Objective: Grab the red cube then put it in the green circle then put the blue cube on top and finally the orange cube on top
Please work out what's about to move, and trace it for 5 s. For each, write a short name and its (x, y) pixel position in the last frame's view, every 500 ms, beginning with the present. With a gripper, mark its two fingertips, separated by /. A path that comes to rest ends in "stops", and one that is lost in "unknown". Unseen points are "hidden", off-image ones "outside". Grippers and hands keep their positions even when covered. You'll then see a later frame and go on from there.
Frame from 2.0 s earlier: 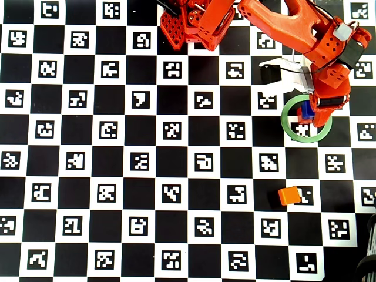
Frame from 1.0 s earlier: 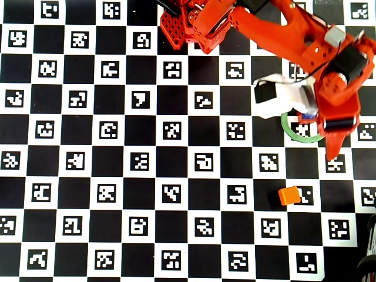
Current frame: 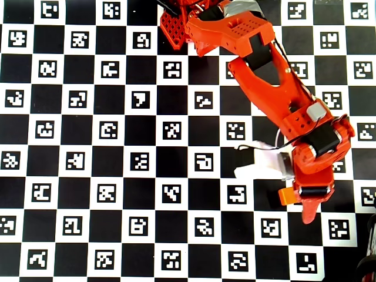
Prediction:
orange cube: (289, 196) (289, 196) (289, 196) (289, 196) (289, 196) (289, 195) (289, 192) (289, 184) (295, 172) (287, 149) (299, 121)
red robot gripper: (307, 223)/(301, 182) (304, 224)/(298, 184) (302, 226)/(294, 187) (301, 225)/(291, 188) (300, 220)/(290, 188) (297, 212)/(289, 187) (293, 201)/(289, 184) (293, 193)/(289, 177) (300, 182)/(295, 164) (291, 162)/(290, 143) (304, 133)/(301, 114)

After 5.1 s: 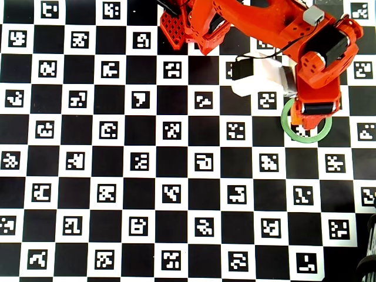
orange cube: (301, 115) (318, 98) (326, 92) (324, 99) (318, 106) (318, 109) (320, 106) (318, 106) (315, 107) stops
red robot gripper: (306, 127)/(304, 108) (324, 110)/(319, 91) (332, 105)/(328, 85) (329, 111)/(325, 92) (323, 119)/(320, 99) (323, 120)/(320, 101) (325, 118)/(321, 99) (323, 119)/(319, 99) (321, 119)/(317, 100) stops

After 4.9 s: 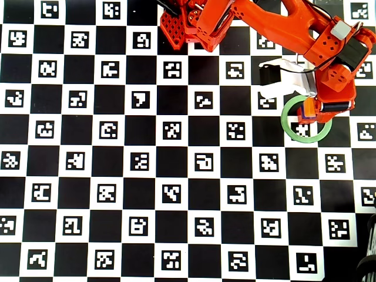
red robot gripper: (320, 119)/(316, 100) (320, 126)/(316, 99) (320, 133)/(316, 99) (316, 141)/(313, 103) (307, 150)/(305, 112) (269, 149)/(266, 121) (225, 145)/(220, 129) (202, 133)/(196, 124) (194, 115)/(189, 112) (193, 106)/(188, 105) (196, 105)/(190, 103)

